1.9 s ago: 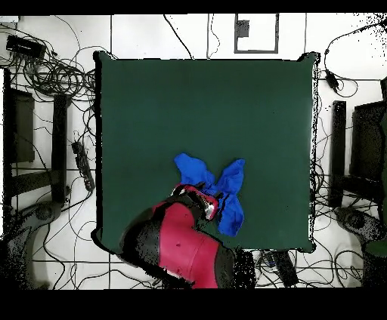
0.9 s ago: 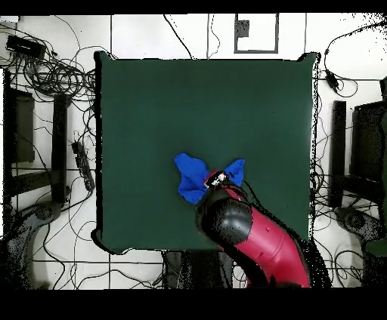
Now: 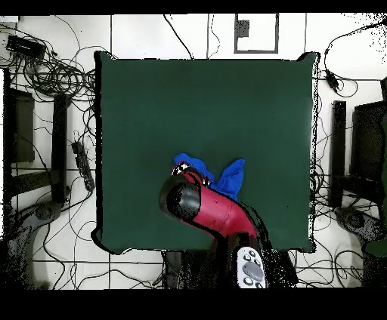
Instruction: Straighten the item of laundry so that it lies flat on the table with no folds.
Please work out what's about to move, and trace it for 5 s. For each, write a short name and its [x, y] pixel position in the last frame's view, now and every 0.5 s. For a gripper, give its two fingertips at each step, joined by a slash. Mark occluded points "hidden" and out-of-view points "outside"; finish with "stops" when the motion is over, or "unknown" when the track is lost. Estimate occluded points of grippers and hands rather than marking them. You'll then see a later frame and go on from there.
gripper: [192, 165]/[202, 172] [192, 161]/[201, 169] [192, 152]/[201, 159] [193, 148]/[202, 154] [192, 150]/[202, 155] [188, 152]/[198, 158] [180, 151]/[190, 156] [186, 149]/[196, 154] [191, 160]/[201, 165] [192, 160]/[202, 165] [195, 163]/[204, 168]

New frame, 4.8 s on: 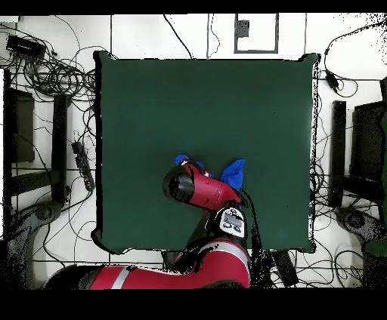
blue cloth: [212, 191] [211, 195] [209, 200] stops
gripper: [194, 163]/[204, 168] [192, 169]/[201, 175] [186, 184]/[195, 191] [185, 188]/[194, 195] [187, 191]/[195, 198] [203, 187]/[212, 194] [217, 187]/[226, 194] [217, 182]/[227, 190] [216, 180]/[225, 188] [212, 182]/[221, 190] [212, 188]/[220, 196]

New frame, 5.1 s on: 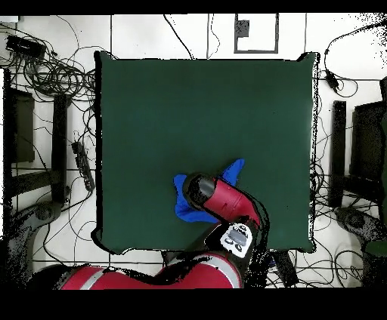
blue cloth: [210, 202] [210, 202] [211, 202] [210, 201] [204, 204] [189, 219] [184, 225] [185, 226] [187, 223] [202, 211] [215, 198]
gripper: [212, 188]/[220, 196] [215, 192]/[223, 199] [215, 192]/[223, 200] [217, 193]/[217, 193] [214, 196]/[214, 196] [188, 217]/[188, 217] [178, 229]/[178, 229] [182, 229]/[182, 229] [184, 226]/[184, 226] [220, 196]/[220, 196] [238, 187]/[238, 187]

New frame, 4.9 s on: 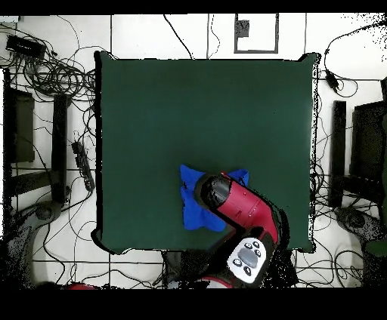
blue cloth: [214, 198] [219, 197] [238, 199] [251, 200] [265, 192] [272, 184] [275, 186] [293, 190] [322, 200] [342, 210] [345, 196]
gripper: [238, 187]/[238, 187] [243, 188]/[243, 188] [268, 198]/[268, 198] [264, 221]/[264, 221] [284, 192]/[284, 192] [289, 183]/[289, 183] [288, 185]/[288, 185] [309, 197]/[309, 197] [354, 217]/[354, 217] [380, 227]/[380, 227] [376, 205]/[376, 205]

